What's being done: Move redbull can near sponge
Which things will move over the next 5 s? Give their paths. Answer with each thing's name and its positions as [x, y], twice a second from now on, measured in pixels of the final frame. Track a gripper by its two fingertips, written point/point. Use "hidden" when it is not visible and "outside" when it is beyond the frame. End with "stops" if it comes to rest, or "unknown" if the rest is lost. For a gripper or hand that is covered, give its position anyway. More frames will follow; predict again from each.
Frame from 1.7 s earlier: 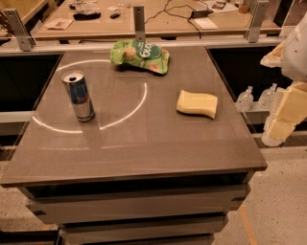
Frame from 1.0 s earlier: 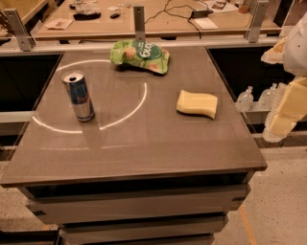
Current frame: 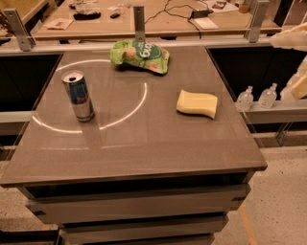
robot gripper: [284, 98]/[271, 41] [275, 89]/[259, 39] [260, 88]/[250, 40] [244, 90]/[243, 41] [227, 93]/[235, 43] [198, 89]/[215, 45] [174, 84]/[192, 44] [152, 78]/[168, 39] [135, 82]/[149, 37] [130, 90]/[141, 44] [121, 90]/[133, 45]

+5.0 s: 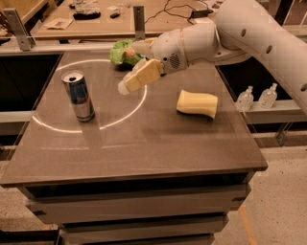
Red Bull can: [79, 96] [79, 96] [79, 96] [79, 96] [79, 96] [79, 96] [79, 96] [81, 93] [88, 85] [99, 82] [117, 87]
robot gripper: [121, 90]/[133, 45] [115, 90]/[127, 48] [106, 95]/[120, 50] [87, 99]/[106, 54] [69, 101]/[91, 57] [56, 102]/[78, 60] [51, 102]/[69, 66] [55, 90]/[61, 69] [63, 80]/[67, 63] [75, 74]/[79, 60] [96, 76]/[101, 64]

